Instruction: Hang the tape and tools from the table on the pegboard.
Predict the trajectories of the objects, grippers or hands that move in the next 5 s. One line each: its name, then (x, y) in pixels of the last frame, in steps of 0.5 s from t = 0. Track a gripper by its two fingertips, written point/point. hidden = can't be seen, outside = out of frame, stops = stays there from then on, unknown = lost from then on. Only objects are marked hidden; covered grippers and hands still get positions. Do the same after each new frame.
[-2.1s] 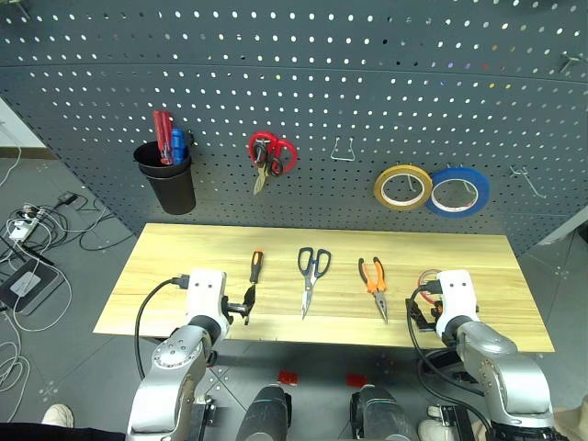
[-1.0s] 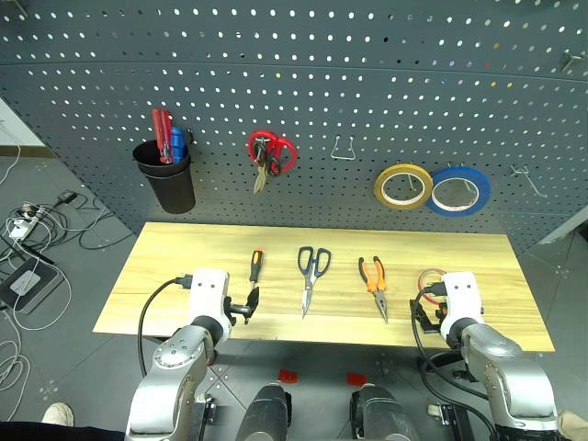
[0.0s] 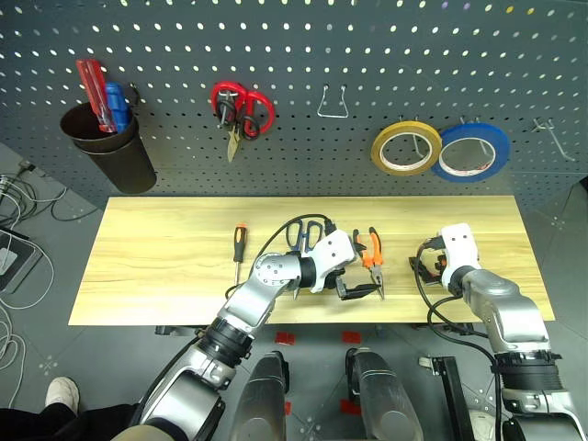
red tape roll: (436, 256) (438, 250) (445, 250) (483, 237) (533, 196) (542, 175) (528, 176) (512, 172) (515, 167) (528, 166) (545, 162)
orange-handled pliers: (372, 257) (372, 251) (372, 251) (373, 256) (371, 268) (370, 273) (370, 273) (367, 273) (366, 270) (369, 266) (372, 259)
black and orange screwdriver: (239, 256) (234, 250) (234, 250) (239, 256) (243, 268) (244, 273) (244, 274) (242, 275) (240, 274) (242, 266) (242, 258)
left gripper: (366, 247)/(380, 286) (370, 239)/(383, 277) (375, 240)/(388, 277) (389, 212)/(410, 254) (422, 174)/(449, 220) (437, 162)/(466, 207) (433, 167)/(463, 207) (416, 183)/(446, 220) (354, 230)/(382, 264) (303, 258)/(331, 286) (290, 258)/(319, 283)
right gripper: (410, 257)/(456, 255) (418, 251)/(456, 250) (427, 251)/(440, 250) (468, 249)/(477, 248) (508, 213)/(518, 214) (511, 187)/(528, 190) (498, 181)/(528, 185) (480, 198)/(532, 202) (426, 233)/(479, 234) (374, 264)/(422, 260) (361, 264)/(404, 259)

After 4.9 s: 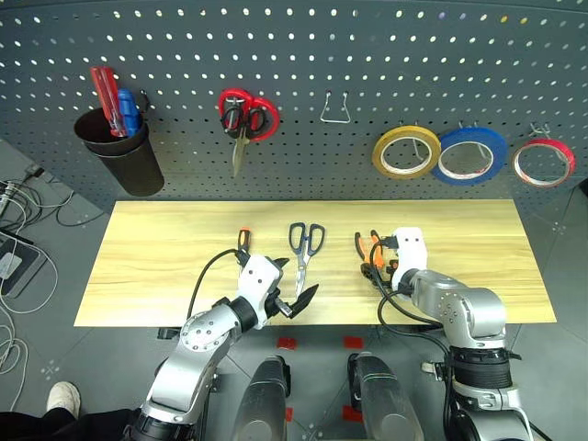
red tape roll: (544, 163) (548, 157) (548, 156) (555, 156) (555, 157) (540, 181) (529, 193) (523, 198) (526, 198) (533, 193) (533, 194)
orange-handled pliers: (372, 260) (373, 255) (374, 253) (378, 252) (379, 239) (357, 161) (359, 120) (355, 101) (352, 86) (355, 99) (354, 129)
blue-handled scissors: (305, 252) (303, 248) (304, 247) (305, 246) (305, 246) (311, 262) (312, 269) (312, 273) (312, 273) (311, 268) (313, 267)
black and orange screwdriver: (243, 259) (240, 255) (240, 255) (241, 255) (242, 255) (249, 270) (252, 276) (253, 278) (254, 278) (253, 274) (254, 273)
left gripper: (289, 259)/(319, 284) (291, 253)/(321, 278) (290, 255)/(320, 279) (291, 250)/(322, 274) (293, 253)/(324, 278) (274, 213)/(311, 234) (273, 180)/(314, 200) (277, 161)/(321, 178) (279, 151)/(326, 166) stops
right gripper: (361, 266)/(406, 261) (359, 256)/(398, 252) (363, 254)/(387, 250) (368, 251)/(386, 248) (362, 235)/(387, 227) (340, 159)/(377, 147) (338, 115)/(378, 104) (334, 96)/(376, 85) (330, 80)/(373, 69) (334, 93)/(375, 83) (332, 89)/(379, 80)

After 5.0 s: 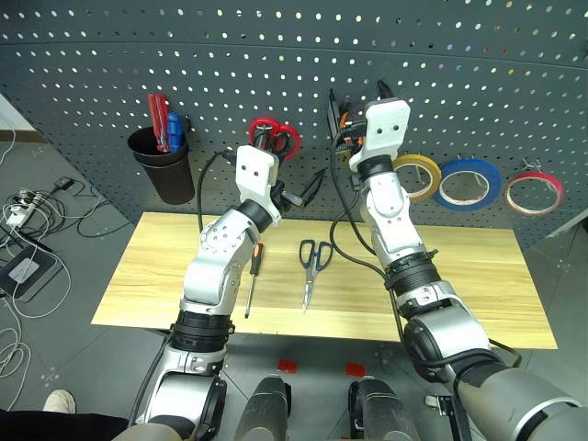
red tape roll: (533, 194) (530, 192) (530, 190) (538, 182) (554, 171) (567, 162) (565, 159) (565, 165) (556, 178) (530, 198) (527, 200)
orange-handled pliers: (354, 129) (356, 134) (356, 131) (357, 119) (364, 99) (369, 84) (366, 81) (366, 89) (366, 107) (358, 139) (357, 142)
blue-handled scissors: (313, 267) (311, 266) (311, 265) (311, 259) (311, 249) (311, 241) (314, 236) (302, 227) (282, 209) (262, 180) (264, 169)
black and orange screwdriver: (254, 273) (253, 273) (252, 272) (250, 266) (248, 256) (246, 247) (245, 247) (247, 251) (251, 259) (254, 275) (255, 277)
left gripper: (280, 153)/(326, 168) (285, 159)/(327, 174) (283, 187)/(325, 199) (261, 240)/(313, 245) (271, 247)/(319, 255) (279, 251)/(325, 262) (299, 250)/(312, 254) (290, 242)/(296, 245) (267, 228)/(275, 231) (243, 206)/(255, 212) (254, 190)/(262, 194)
right gripper: (332, 89)/(379, 80) (342, 107)/(389, 98) (341, 157)/(382, 144) (341, 247)/(368, 220) (340, 270)/(362, 237) (340, 288)/(356, 250) (338, 279)/(356, 244) (340, 265)/(362, 229) (345, 246)/(371, 210) (351, 228)/(384, 194) (351, 227)/(383, 190)

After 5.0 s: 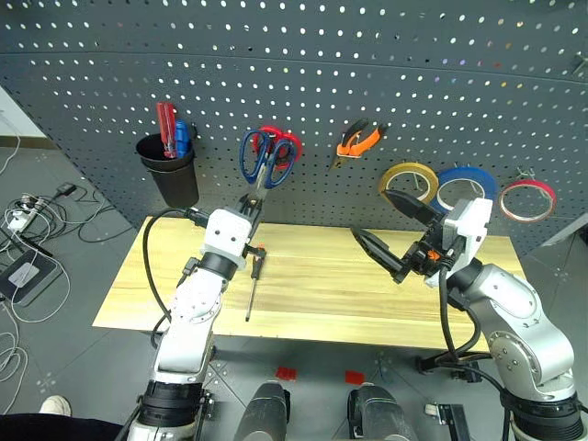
red tape roll: (527, 200) (524, 201) (526, 200) (532, 194) (555, 175) (566, 162) (566, 162) (563, 167) (540, 194) (535, 201) (527, 198)
orange-handled pliers: (357, 142) (356, 144) (356, 143) (357, 134) (365, 103) (367, 84) (367, 83) (368, 91) (363, 129) (364, 137) (357, 139)
blue-handled scissors: (264, 169) (267, 178) (275, 163) (272, 153) (266, 124) (256, 109) (256, 109) (263, 116) (276, 151) (278, 156) (272, 157)
black and orange screwdriver: (255, 277) (254, 278) (254, 278) (253, 272) (249, 256) (245, 247) (243, 246) (245, 230) (197, 126) (163, 39) (160, 98)
left gripper: (254, 190)/(262, 194) (256, 203)/(265, 207) (227, 205)/(270, 220) (204, 241)/(256, 246) (202, 236)/(253, 240) (216, 233)/(258, 238) (239, 231)/(248, 233) (248, 215)/(256, 219) (192, 118)/(203, 119) (156, 40)/(168, 40) (154, 95)/(166, 95)
right gripper: (351, 227)/(383, 190) (352, 225)/(385, 189) (350, 237)/(381, 200) (341, 265)/(365, 227) (333, 268)/(353, 229) (331, 265)/(351, 227) (330, 263)/(350, 226) (328, 251)/(352, 214) (319, 216)/(349, 179) (293, 189)/(326, 156) (294, 183)/(327, 151)

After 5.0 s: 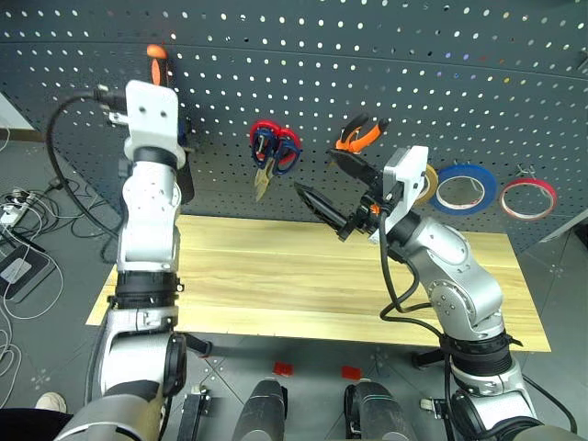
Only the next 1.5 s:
black and orange screwdriver: (160, 98) (168, 130) (179, 137) (180, 138)
left gripper: (154, 95)/(166, 95) (136, 98)/(178, 98) (134, 114)/(204, 114) (150, 163)/(243, 164)
right gripper: (294, 183)/(327, 151) (303, 186)/(337, 154) (323, 202)/(356, 172) (354, 235)/(389, 210)

